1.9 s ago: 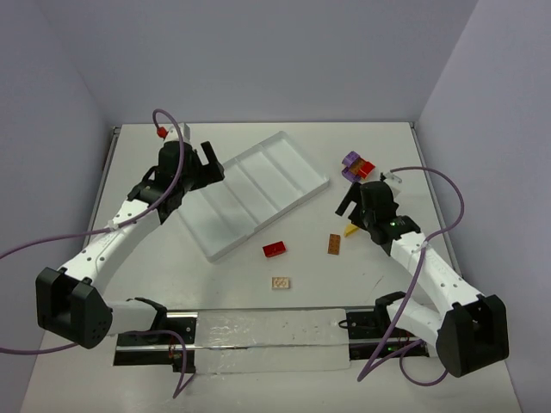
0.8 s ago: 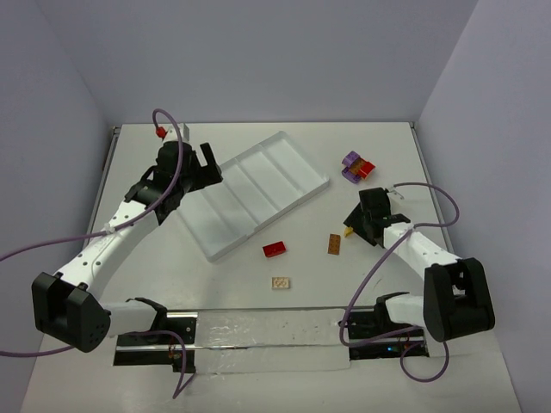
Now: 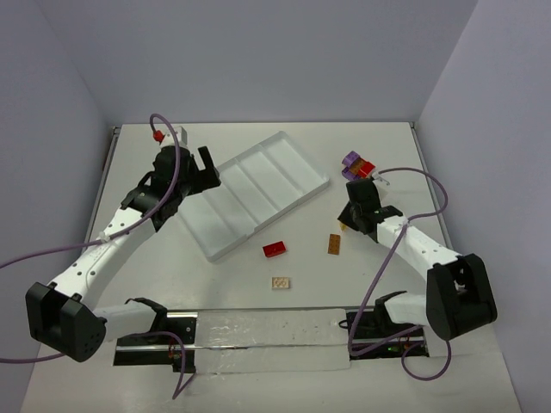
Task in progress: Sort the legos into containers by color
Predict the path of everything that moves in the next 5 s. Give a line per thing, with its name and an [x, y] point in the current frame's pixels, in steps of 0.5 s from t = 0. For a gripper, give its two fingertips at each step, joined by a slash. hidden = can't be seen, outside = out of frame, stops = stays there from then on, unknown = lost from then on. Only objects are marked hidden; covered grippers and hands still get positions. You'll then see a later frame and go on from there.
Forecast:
yellow lego brick: [344, 225] [322, 186] [301, 158] [296, 162] [295, 164] [295, 164] [295, 164] [295, 164] hidden hidden [295, 164]
brown lego plate: [334, 244] [334, 244] [334, 244] [334, 244] [334, 244] [334, 244] [334, 244] [324, 231] hidden [262, 170] [259, 170]
left gripper: [202, 147]/[181, 154] [198, 153]/[176, 161] [194, 159]/[173, 166] [194, 159]/[173, 166] [194, 153]/[173, 161] [194, 150]/[173, 159] [195, 151]/[174, 159] [195, 151]/[174, 159] [191, 150]/[169, 159] [189, 151]/[166, 161] [218, 163]/[196, 167]
right gripper: [340, 219]/[353, 230] [318, 181]/[331, 190] [298, 154]/[310, 161] [302, 161]/[322, 169] [317, 208]/[340, 217] [324, 239]/[348, 247] [322, 245]/[349, 250] [319, 232]/[335, 236] [283, 180]/[299, 183] [259, 166]/[282, 169] [293, 195]/[317, 199]

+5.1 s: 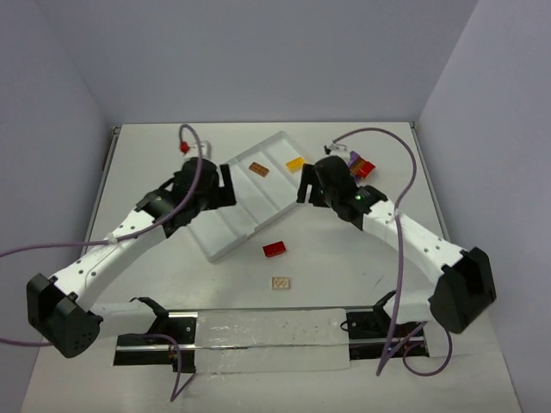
red rectangular lego brick: [275, 250] [275, 250] [275, 250] [275, 250] [273, 250] [257, 180] [247, 174] [240, 183] hidden [240, 183] [240, 183]
left gripper: [224, 165]/[202, 168] [294, 215]/[275, 206] [290, 258]/[270, 245] [285, 258]/[269, 247] [281, 256]/[268, 249] [263, 183]/[251, 182] [255, 174]/[237, 175] [253, 179]/[224, 182] [278, 224]/[251, 220] [298, 285]/[269, 277] [294, 289]/[256, 280]
right gripper: [300, 201]/[325, 206] [329, 217]/[354, 225] [348, 215]/[371, 228] stops

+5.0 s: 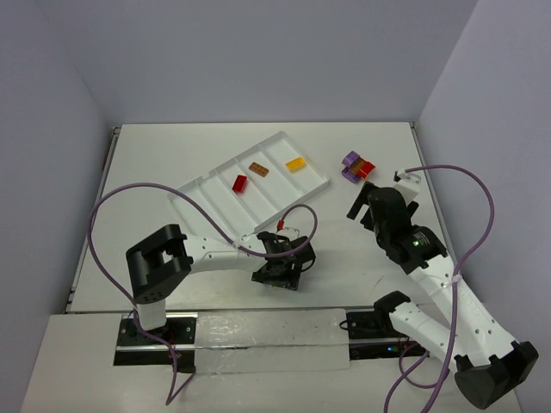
tan lego brick: [281, 283] [281, 283] hidden [230, 198] [227, 191] [226, 201] stops
purple lego brick: hidden hidden hidden hidden hidden hidden hidden [394, 236] [390, 232] [386, 226] [381, 222]
left gripper: [294, 289]/[256, 280] [291, 281]/[266, 277] [285, 253]/[260, 249] [242, 195]/[218, 200] [239, 188]/[216, 192] [244, 186]/[208, 194] [242, 184]/[215, 189] [246, 191]/[220, 194] [244, 194]/[218, 197] [243, 195]/[217, 199] [241, 197]/[215, 200]
right gripper: [350, 218]/[373, 230] [349, 218]/[372, 231] [349, 218]/[372, 231] [351, 218]/[374, 232] [351, 225]/[373, 237] [354, 225]/[375, 237] [369, 219]/[392, 240] [382, 214]/[411, 250] [377, 212]/[407, 244] [371, 209]/[404, 236] [368, 202]/[402, 227]

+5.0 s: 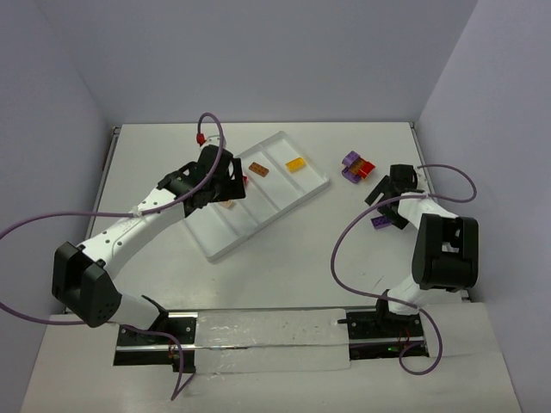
purple lego brick: [381, 222] [381, 222] [380, 222] hidden hidden [272, 250] [272, 250] [272, 250] [272, 250] [274, 245] [216, 212]
left gripper: [241, 197]/[215, 200] [239, 197]/[214, 200] [237, 198]/[211, 202] [230, 198]/[204, 203] [218, 197]/[192, 203] [216, 197]/[190, 204] [248, 220]/[221, 224] [283, 257]/[257, 251] [288, 256]/[256, 247] [284, 245]/[265, 241] [224, 208]/[207, 212]
right gripper: [368, 202]/[402, 227] [374, 201]/[405, 231] [363, 207]/[392, 234] [338, 216]/[354, 223] [282, 241]/[297, 240] [263, 259]/[286, 251] [303, 223]/[327, 225] [347, 205]/[370, 216] [348, 207]/[372, 219] [347, 210]/[371, 222] [346, 211]/[370, 223]

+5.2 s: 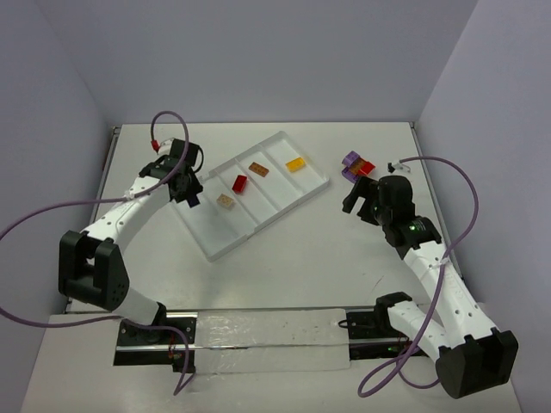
purple lego brick: [191, 199] [197, 213] [198, 219] stops
red curved lego brick: [367, 169] [367, 169] [367, 169] hidden [367, 169] [367, 169] [367, 169] [367, 170] [356, 181] [338, 198] [320, 215]
left gripper: [199, 192]/[182, 200] [208, 200]/[181, 212] [219, 201]/[185, 214] [226, 202]/[197, 210] [222, 205]/[194, 213] [223, 209]/[195, 216] [223, 209]/[196, 216] [224, 210]/[197, 217] [226, 210]/[198, 216] stops
right gripper: [345, 212]/[369, 224] [344, 213]/[368, 225] [344, 196]/[368, 208] [352, 166]/[377, 182] [364, 160]/[391, 180] [362, 156]/[394, 177] [359, 157]/[390, 176] [359, 161]/[384, 177] [350, 174]/[370, 188] [333, 194]/[351, 204] [317, 213]/[331, 220]

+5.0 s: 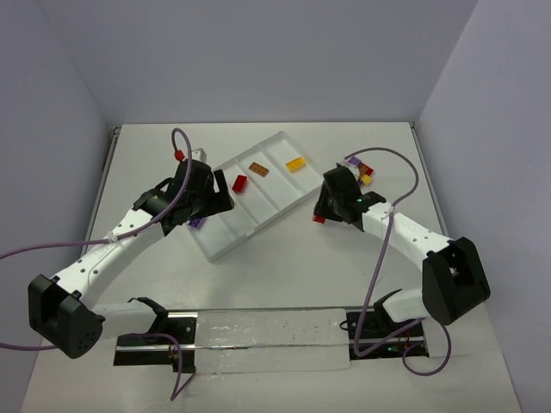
red curved lego brick: [320, 215] [271, 198] [253, 199] stops
multicolored lego cluster: [358, 172] [358, 172] [358, 172] hidden [358, 172] [358, 173] [359, 176] [357, 199] [331, 226] [308, 237] [308, 237]
left gripper: [230, 208]/[202, 215] [218, 202]/[191, 211] [212, 201]/[185, 211] [214, 202]/[186, 213] [215, 203]/[188, 214] [216, 204]/[189, 214] [217, 205]/[189, 214] [218, 204]/[191, 213] [227, 200]/[199, 210] [241, 203]/[213, 211] [262, 216]/[234, 220]
right gripper: [317, 213]/[331, 220] [268, 200]/[283, 202] [267, 181]/[286, 186] [305, 157]/[329, 169] [328, 154]/[350, 168] [335, 154]/[352, 165] [340, 162]/[355, 171] [339, 187]/[354, 196] [313, 221]/[329, 227] [299, 230]/[318, 235] [323, 210]/[346, 221]

